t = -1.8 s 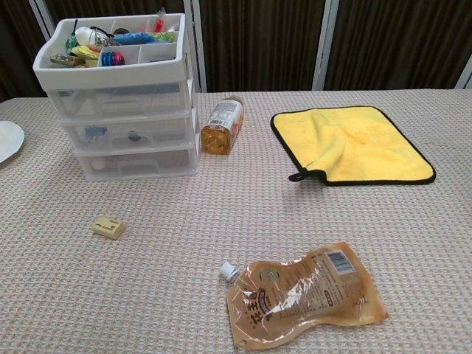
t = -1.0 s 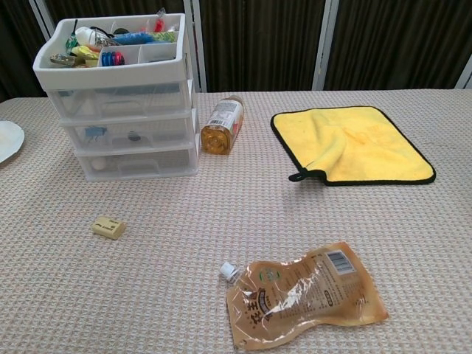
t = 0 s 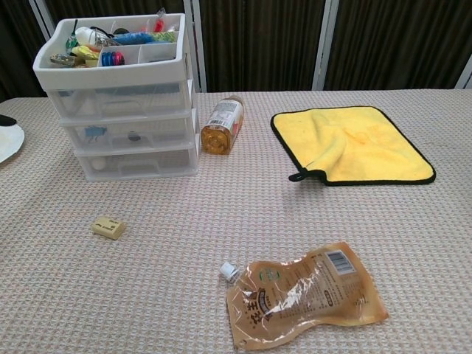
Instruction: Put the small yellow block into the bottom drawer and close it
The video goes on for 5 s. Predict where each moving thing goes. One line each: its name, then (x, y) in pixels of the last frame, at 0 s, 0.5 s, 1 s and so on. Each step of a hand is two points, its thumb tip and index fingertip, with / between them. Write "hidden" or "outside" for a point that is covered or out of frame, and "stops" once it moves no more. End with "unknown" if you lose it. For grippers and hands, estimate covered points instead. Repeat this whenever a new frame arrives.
clear plastic drawer: (140, 153) (140, 153) (140, 153) (140, 153) (140, 153) (140, 153) (141, 151) (143, 152) (145, 157) (147, 160) (147, 160)
left robot hand: (0, 140)/(15, 122) (60, 173)/(91, 156) (92, 172)/(112, 160) (117, 170)/(129, 164) (126, 173)/(133, 170) (138, 173)/(145, 171) (147, 168)/(156, 168) (151, 171)/(161, 172) (147, 182)/(164, 182) (137, 182)/(162, 178) (118, 168)/(146, 159)

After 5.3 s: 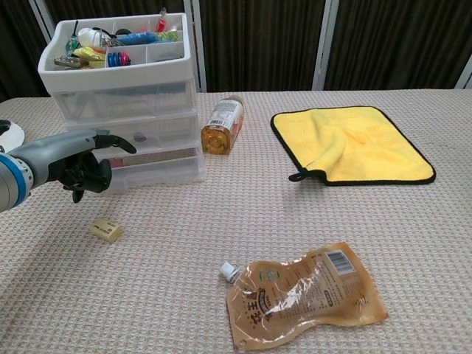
clear plastic drawer: (147, 160) (146, 162) (144, 170) (139, 188) (136, 192) stops
left robot hand: (105, 161)/(134, 151) (95, 172)/(120, 169) (89, 176)/(114, 184) (83, 186)/(108, 204) (85, 190)/(110, 186) (79, 210)/(105, 180) (64, 241)/(93, 200) (61, 252)/(94, 218) (72, 262)/(116, 223) (76, 263)/(123, 221) (74, 266)/(117, 229)

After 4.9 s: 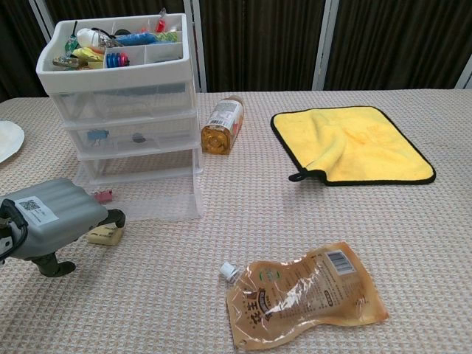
small yellow block: (105, 235) (91, 243) (87, 245) (88, 246) (98, 249) (111, 220) (122, 179) (117, 202) hidden hidden (115, 210)
left robot hand: (74, 266)/(119, 226) (77, 263)/(105, 241) (79, 257)/(100, 240) (83, 258)/(100, 243) (92, 261)/(111, 246) (104, 234)/(125, 217) (118, 193)/(135, 178) (117, 183)/(154, 149) (95, 197)/(142, 158) (80, 226)/(127, 189) (80, 242)/(124, 208)

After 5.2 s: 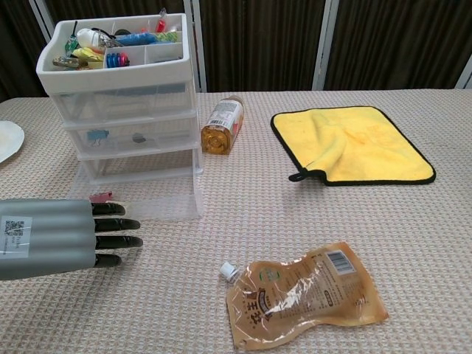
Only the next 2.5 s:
small yellow block: (115, 210) (115, 204) (117, 187) (122, 176) (124, 171) (124, 170)
clear plastic drawer: (136, 192) (136, 185) (139, 170) (143, 160) (144, 155) (144, 154)
left robot hand: (81, 243)/(125, 210) (83, 240)/(122, 201) (80, 223)/(114, 176) (87, 213)/(114, 166) (83, 202)/(101, 157) (80, 199)/(98, 153)

